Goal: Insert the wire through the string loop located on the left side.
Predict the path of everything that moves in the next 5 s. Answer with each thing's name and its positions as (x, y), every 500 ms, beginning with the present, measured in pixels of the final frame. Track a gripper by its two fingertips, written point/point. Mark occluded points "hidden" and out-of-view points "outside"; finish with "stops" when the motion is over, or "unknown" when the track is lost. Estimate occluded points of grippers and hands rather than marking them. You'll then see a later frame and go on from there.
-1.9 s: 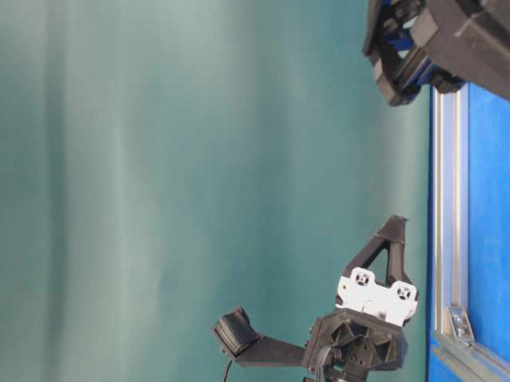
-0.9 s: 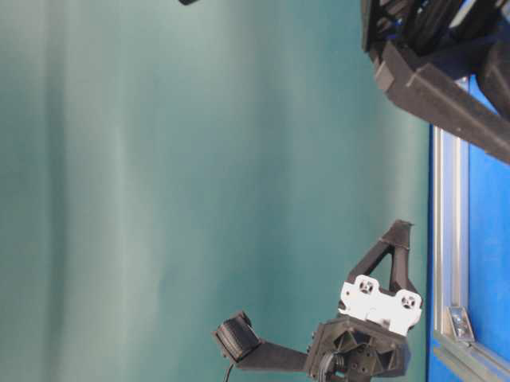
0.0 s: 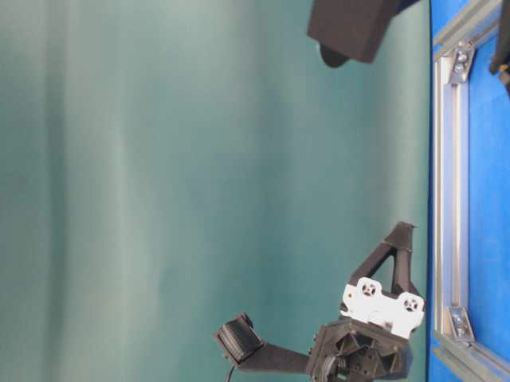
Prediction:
black wire with USB plug: hidden hidden hidden hidden hidden hidden hidden hidden (500, 224) (502, 237) (504, 296)
right gripper: outside outside outside outside outside outside outside outside (501, 177)/(494, 181) (503, 188)/(496, 193) (506, 239)/(499, 243)

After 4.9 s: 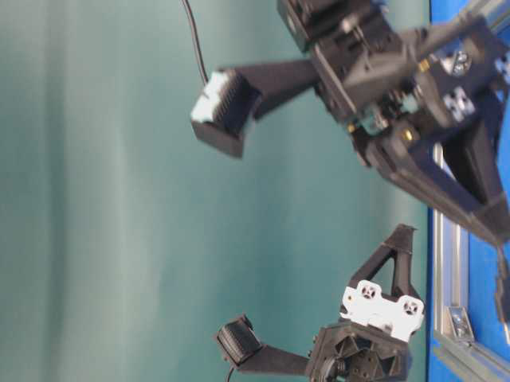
black wire with USB plug: (504, 290) (507, 324) (508, 344) (508, 344) (508, 344) hidden hidden hidden hidden hidden hidden
left gripper: (408, 226)/(405, 227) (408, 226)/(405, 227) (408, 226)/(405, 227) (408, 226)/(405, 227) (408, 226)/(405, 227) (408, 226)/(405, 227) (408, 226)/(405, 227) (407, 251)/(404, 252) (405, 314)/(402, 315) (404, 365)/(400, 365) outside

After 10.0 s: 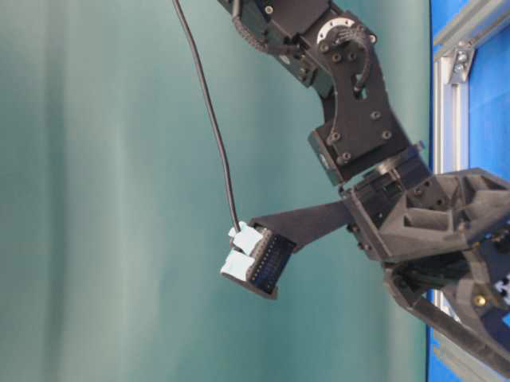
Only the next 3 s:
right gripper: outside outside outside (470, 380)/(459, 380) (435, 375)/(426, 376) (418, 361)/(410, 363) (401, 348)/(394, 351)

